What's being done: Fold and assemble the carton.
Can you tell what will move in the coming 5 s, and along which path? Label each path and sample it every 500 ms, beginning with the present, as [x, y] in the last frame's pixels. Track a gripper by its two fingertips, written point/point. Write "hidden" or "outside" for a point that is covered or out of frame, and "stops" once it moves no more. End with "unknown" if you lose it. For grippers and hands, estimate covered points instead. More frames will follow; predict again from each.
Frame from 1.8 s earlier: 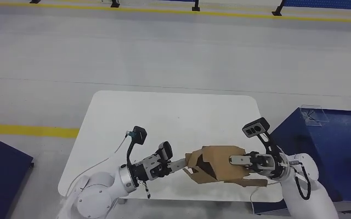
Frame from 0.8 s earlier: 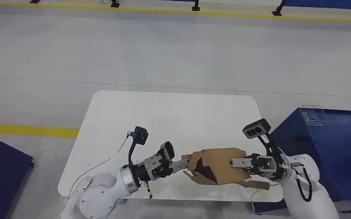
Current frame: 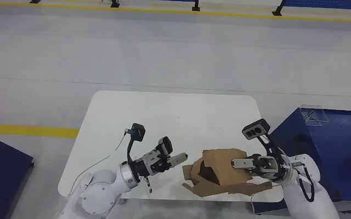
brown cardboard carton: [224, 173] [221, 174] [217, 175] [215, 178] [215, 173] [217, 162] [216, 172] [212, 178] [213, 169] [215, 164] [214, 163]
robot's left gripper: [172, 142]/[186, 157] [168, 145]/[184, 180] [166, 144]/[187, 185] [160, 135]/[183, 168] [162, 132]/[185, 162] [161, 140]/[184, 180] [171, 144]/[195, 180] [179, 150]/[204, 186] [171, 148]/[193, 184] [138, 139]/[157, 184] [139, 133]/[163, 171]
robot's right gripper: [231, 164]/[230, 164] [229, 162]/[228, 162] [223, 168]/[222, 168] [223, 176]/[222, 176] [227, 165]/[226, 165] [225, 157]/[225, 157] [220, 169]/[220, 169] [217, 173]/[217, 173] [217, 174]/[217, 174] [226, 138]/[225, 138] [220, 145]/[219, 146]

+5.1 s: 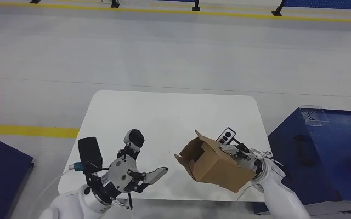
brown cardboard carton: [214, 163] [213, 166] [211, 170] [211, 171] [216, 163] [215, 173] [219, 176] [210, 173] [206, 172] [206, 172] [208, 174]
robot's left gripper: [141, 131]/[167, 172] [151, 126]/[180, 165] [154, 127]/[183, 162] [153, 125]/[179, 151] [149, 133]/[174, 164] [162, 141]/[188, 177] [168, 143]/[196, 176] [152, 131]/[182, 164] [158, 134]/[190, 164] [161, 135]/[191, 168] [112, 119]/[147, 142]
robot's right gripper: [219, 148]/[219, 148] [217, 153]/[217, 154] [215, 155]/[215, 156] [218, 158]/[218, 159] [224, 148]/[224, 149] [221, 159]/[221, 159] [223, 163]/[223, 163] [213, 160]/[212, 160] [212, 163]/[212, 164] [209, 160]/[209, 160] [212, 158]/[211, 159]

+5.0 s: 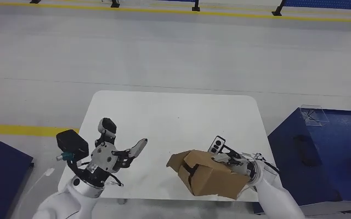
brown cardboard carton: [208, 174] [211, 177] [214, 180] [215, 181] [215, 178] [214, 176] [213, 153] [211, 141] [196, 156] [185, 160] [183, 159]
robot's left gripper: [112, 119]/[147, 142] [147, 132]/[180, 167] [156, 136]/[188, 171] [166, 139]/[198, 174] [173, 140]/[204, 177] [135, 134]/[168, 165] stops
robot's right gripper: [212, 158]/[211, 159] [210, 164]/[210, 164] [213, 164]/[213, 165] [212, 168]/[212, 168] [214, 166]/[213, 167] [214, 161]/[213, 161] [210, 132]/[210, 133] [211, 124]/[211, 124] [203, 159]/[202, 159] [195, 161]/[185, 160] [212, 128]/[193, 141]

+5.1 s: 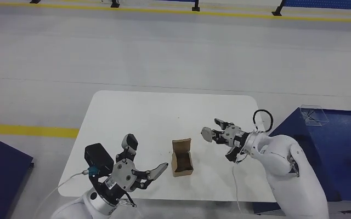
robot's left gripper: [135, 135]/[168, 166] [135, 135]/[168, 166] [135, 135]/[168, 166] [154, 140]/[184, 160] [150, 141]/[180, 156] [152, 148]/[179, 163] [157, 149]/[183, 163] [156, 149]/[182, 163] [155, 147]/[181, 161] [136, 130]/[165, 140] [152, 117]/[177, 131]
robot's right gripper: [216, 120]/[200, 134] [220, 111]/[219, 112] [236, 98]/[217, 122] [210, 120]/[214, 143] [197, 143]/[216, 153] [190, 157]/[212, 161] [185, 161]/[208, 164] [185, 160]/[209, 163] [184, 156]/[208, 159] [191, 164]/[212, 166] [194, 178]/[217, 176]

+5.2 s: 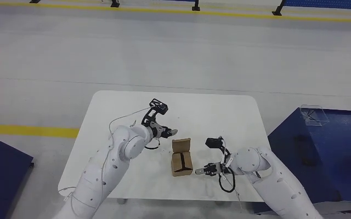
robot's left gripper: [154, 118]/[178, 133] [155, 126]/[179, 140] [154, 127]/[178, 140] [156, 129]/[180, 144] [162, 134]/[186, 151] [159, 134]/[183, 149] [158, 135]/[182, 149] [160, 134]/[184, 150] [160, 134]/[184, 150] [159, 135]/[183, 150] [158, 136]/[181, 151]
robot's right gripper: [195, 173]/[218, 171] [197, 169]/[220, 169] [190, 174]/[211, 174] [192, 162]/[215, 163] [194, 152]/[215, 156] [190, 157]/[209, 160] [189, 165]/[209, 165] [191, 159]/[210, 160] [190, 159]/[210, 161] [194, 156]/[214, 154] [191, 156]/[211, 154]

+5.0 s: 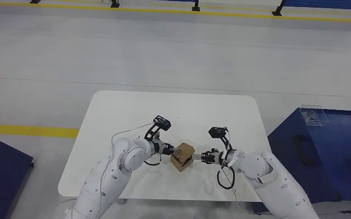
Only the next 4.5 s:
brown cardboard carton: [182, 157] [182, 156] [181, 155] [180, 154] [179, 153] [177, 151] stops
robot's left gripper: [158, 136]/[181, 151] [159, 137]/[182, 152] [159, 139]/[182, 152] [158, 141]/[182, 151] [159, 141]/[182, 152] [159, 142]/[182, 153] [159, 144]/[182, 154] stops
robot's right gripper: [191, 156]/[211, 154] [189, 155]/[210, 153] [187, 154]/[209, 152] [187, 155]/[209, 151] [187, 154]/[209, 149] [185, 152]/[208, 147] [184, 149]/[207, 146] [184, 142]/[207, 141] [184, 142]/[207, 141] [183, 145]/[206, 143]

